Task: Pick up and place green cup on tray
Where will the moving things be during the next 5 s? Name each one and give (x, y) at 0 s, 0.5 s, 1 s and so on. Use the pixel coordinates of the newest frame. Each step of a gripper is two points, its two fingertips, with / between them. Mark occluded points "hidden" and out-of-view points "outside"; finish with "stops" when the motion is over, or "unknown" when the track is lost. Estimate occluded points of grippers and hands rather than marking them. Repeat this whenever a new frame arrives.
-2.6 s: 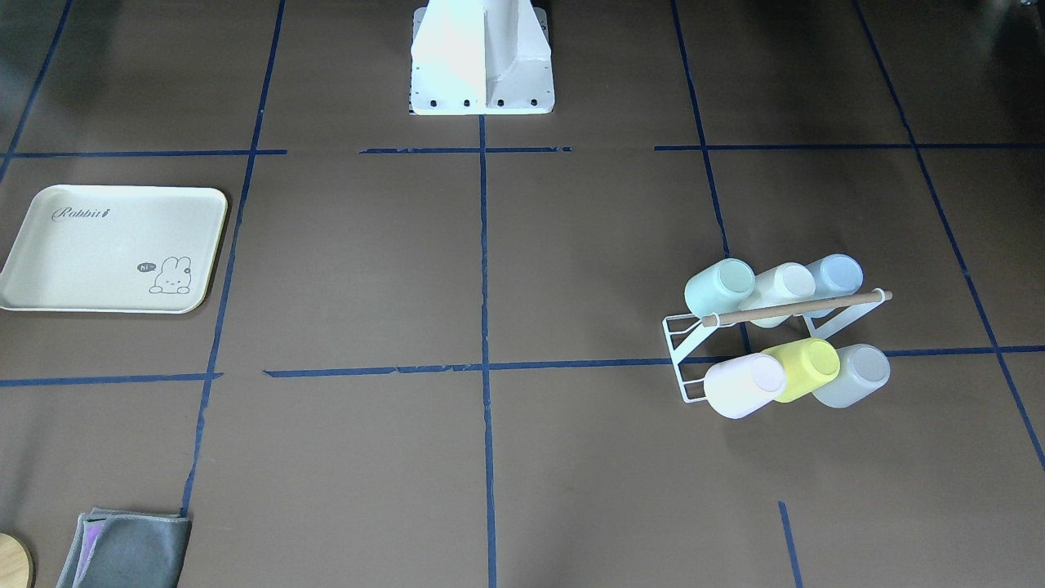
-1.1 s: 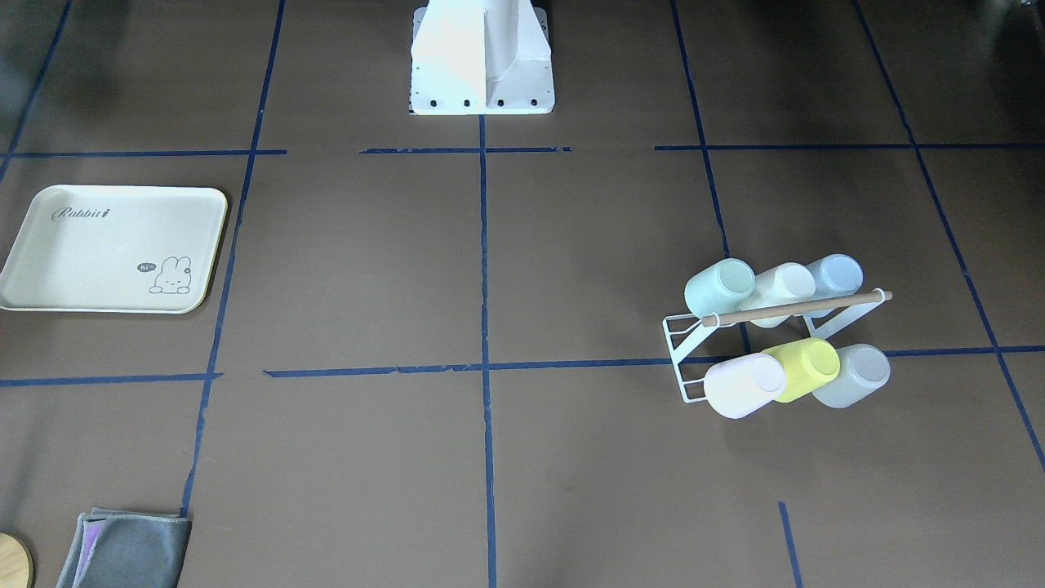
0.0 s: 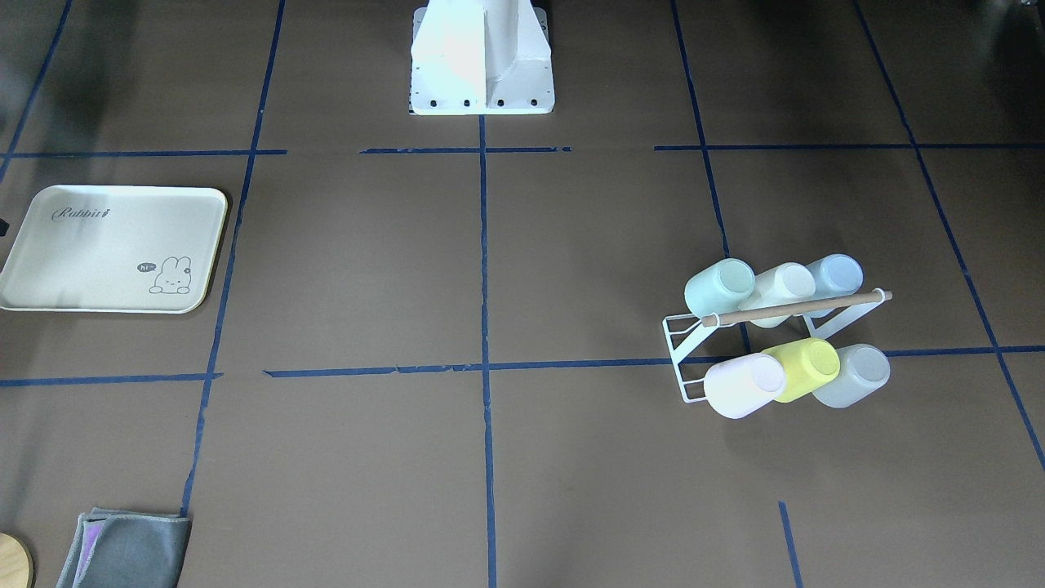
white rabbit tray: (114, 248) (114, 248) (114, 248) (114, 248) (115, 246) (117, 240) (132, 239) (157, 244) (185, 249) (302, 261) (419, 273)
robot's right gripper: (6, 234)/outside (19, 239)/outside (34, 241)/outside (35, 244)/(8, 247) (34, 244)/(12, 247) (27, 245)/(21, 246) (35, 245)/(31, 245) (58, 238)/(56, 239) (88, 249)/(85, 250) (205, 276)/(203, 277) (326, 277)/(323, 277)

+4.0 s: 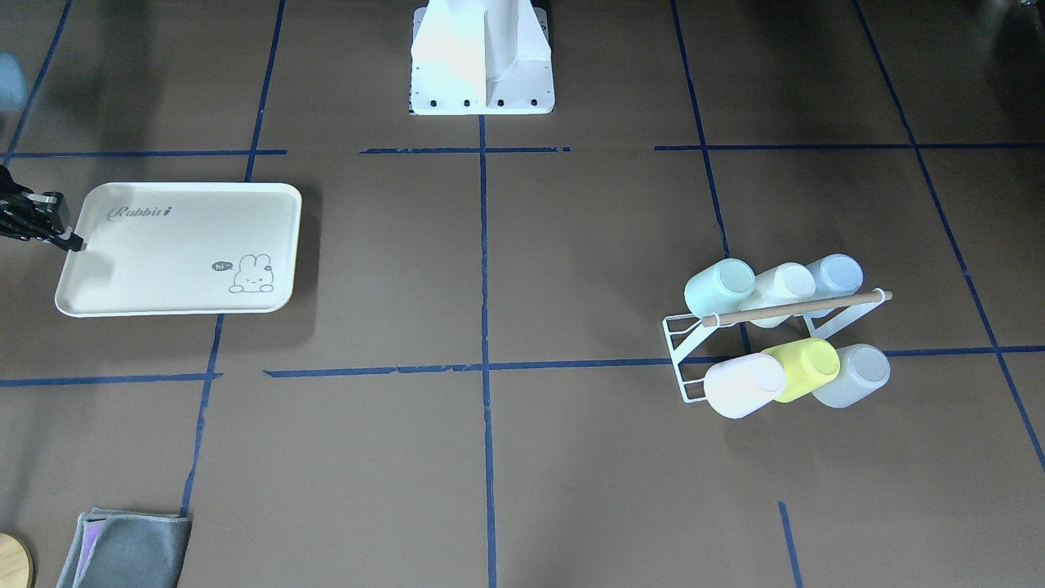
white rabbit tray: (181, 248) (298, 260) (415, 273) (466, 270) (484, 263) (486, 259) (483, 259) stops
robot's right gripper: (85, 249)/(83, 249) (201, 275)/(198, 276) (323, 278)/(320, 278) (383, 267)/(380, 268) (396, 260)/(393, 261) (397, 257)/(394, 258) (394, 257)/(392, 258) (390, 260)/(388, 260) (388, 260)/(385, 260) (397, 256)/(375, 260) (372, 259)/(314, 267)

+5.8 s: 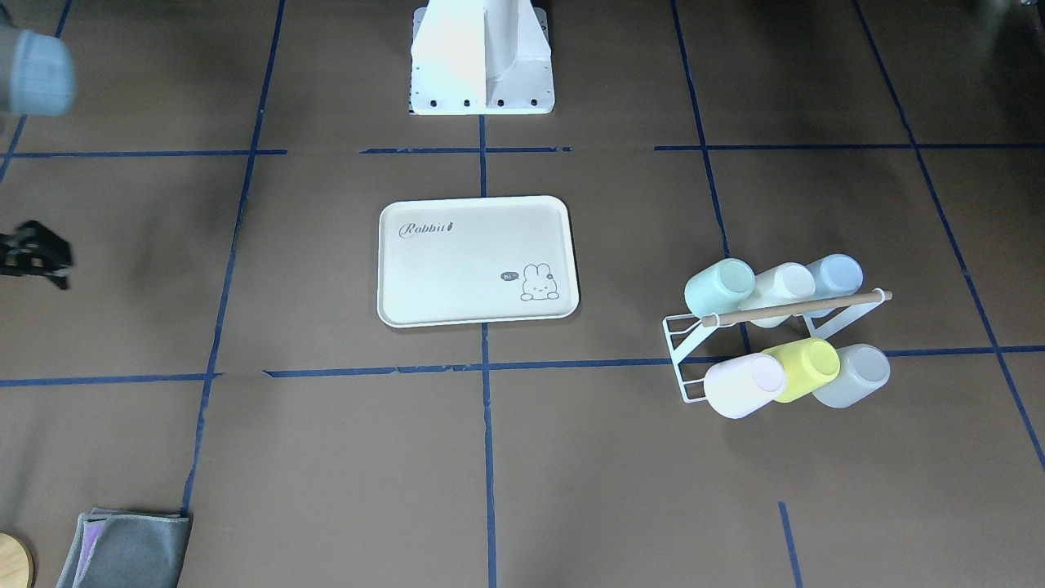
robot's left gripper: outside outside outside outside/(1026, 256) (977, 320)/(903, 271) (871, 312)/(808, 258) (815, 289)/(765, 238) (784, 259)/(753, 210) (762, 256)/(750, 206) (730, 265)/(736, 214) (719, 272)/(730, 221)
robot's right gripper: (76, 287)/outside outside outside stops

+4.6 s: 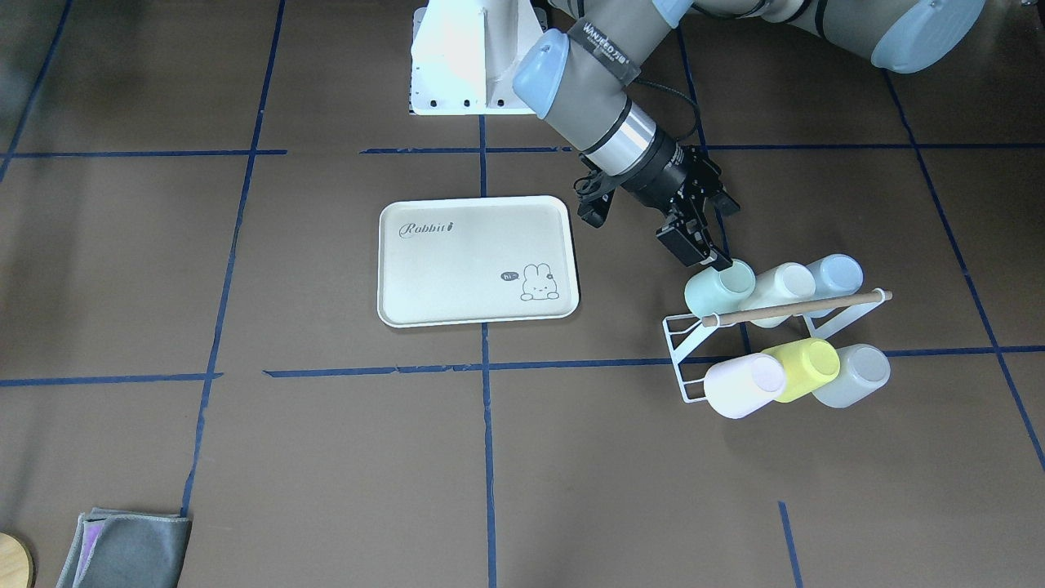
pale green cup: (718, 287) (718, 287) (718, 287) (718, 287) (718, 287) (718, 287) (721, 286) (728, 281) (737, 275) (750, 259) (768, 232)
robot's left gripper: (729, 266)/(735, 215) (719, 272)/(729, 222) (714, 286)/(725, 236) (702, 308)/(714, 259) (708, 313)/(719, 265) (718, 317)/(728, 270) (718, 320)/(727, 275) (723, 318)/(729, 282) (728, 316)/(733, 282) (736, 299)/(741, 264) (751, 276)/(752, 243)

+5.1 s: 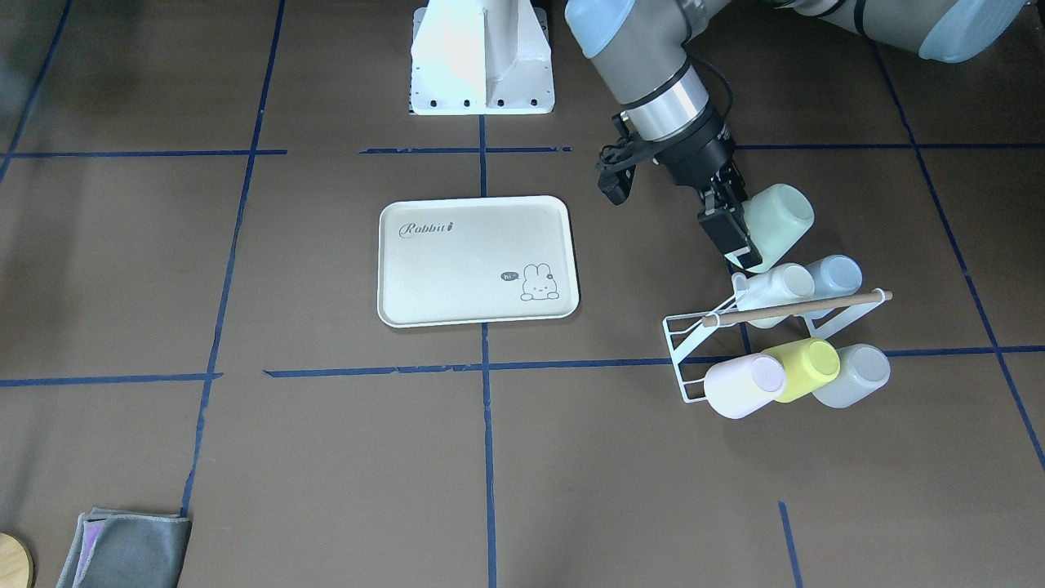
pale green cup: (772, 225) (726, 222) (681, 218) (635, 216) (590, 220) (547, 228) (521, 220) (498, 210) (491, 220) (496, 243) (500, 266)
robot's left gripper: (754, 267)/(753, 234) (720, 249)/(711, 220) (676, 256)/(652, 232) (638, 248)/(602, 226) (597, 249)/(556, 223) (556, 257)/(516, 226) (530, 238)/(490, 208) (510, 226)/(470, 199) (508, 243)/(468, 221) (523, 264)/(481, 244) (523, 287)/(483, 269)

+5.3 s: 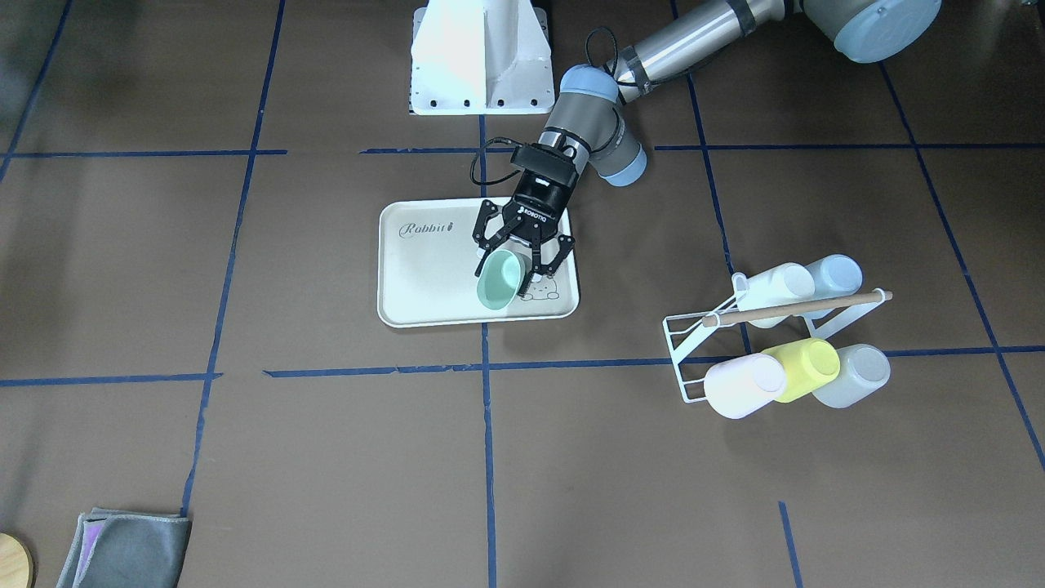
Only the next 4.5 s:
pale green cup: (503, 278) (479, 281) (465, 281) (469, 282) (486, 277) (502, 267) stops
robot's left gripper: (517, 298)/(478, 280) (493, 301)/(455, 283) (477, 301)/(439, 281) (480, 305)/(440, 282) (511, 299)/(465, 271) (524, 284)/(477, 251) (515, 270)/(465, 233) (530, 298)/(478, 262) (542, 299)/(487, 263) (615, 300)/(557, 263)

